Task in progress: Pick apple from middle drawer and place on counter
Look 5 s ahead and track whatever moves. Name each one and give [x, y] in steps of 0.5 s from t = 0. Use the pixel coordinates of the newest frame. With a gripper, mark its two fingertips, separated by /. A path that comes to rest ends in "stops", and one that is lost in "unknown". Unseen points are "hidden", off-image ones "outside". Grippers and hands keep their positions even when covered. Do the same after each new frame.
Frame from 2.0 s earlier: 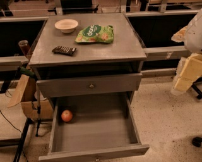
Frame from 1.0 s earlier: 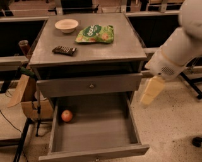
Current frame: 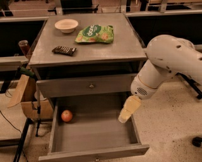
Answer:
robot gripper with yellow fingers: [121, 121]/[133, 89] [113, 122]/[127, 94] [100, 124]/[115, 100] [89, 125]/[104, 103] [78, 126]/[93, 106] [68, 125]/[83, 107] [59, 125]/[74, 108] [57, 126]/[71, 108] [57, 125]/[70, 108] [58, 125]/[71, 108] [58, 124]/[71, 108]

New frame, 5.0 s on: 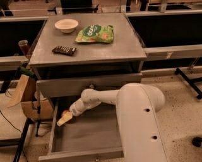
red apple: [67, 116] [67, 116] [67, 116] [67, 116] [67, 116] [67, 116] [66, 116] [67, 116] [68, 115] [73, 115] [83, 114]
robot gripper with yellow fingers: [58, 124]/[71, 108] [58, 125]/[70, 109] [57, 127]/[69, 110] [57, 127]/[69, 111] [58, 128]/[69, 111] [59, 127]/[68, 112] [61, 122]/[68, 113] [61, 123]/[68, 113] [62, 121]/[70, 112] [66, 121]/[75, 111] [76, 121]/[86, 110]

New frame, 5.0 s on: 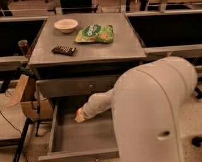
red apple: [83, 114] [91, 109] [89, 94] [81, 75] [71, 56] [86, 50] [93, 49] [93, 50] [94, 50] [96, 48] [99, 46]
robot gripper with yellow fingers: [76, 121]/[86, 110] [85, 117]/[95, 105] [83, 103]/[93, 90] [74, 84]/[86, 70] [64, 66]/[76, 51] [78, 59]/[92, 45] [85, 57]/[100, 44] [85, 58]/[102, 45] [86, 56]/[103, 45] [89, 53]/[106, 44] [91, 50]/[109, 43]

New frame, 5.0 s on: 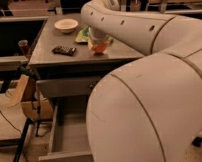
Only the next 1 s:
robot gripper with yellow fingers: [91, 50]/[109, 43] [89, 50]/[111, 41] [81, 51]/[116, 39]

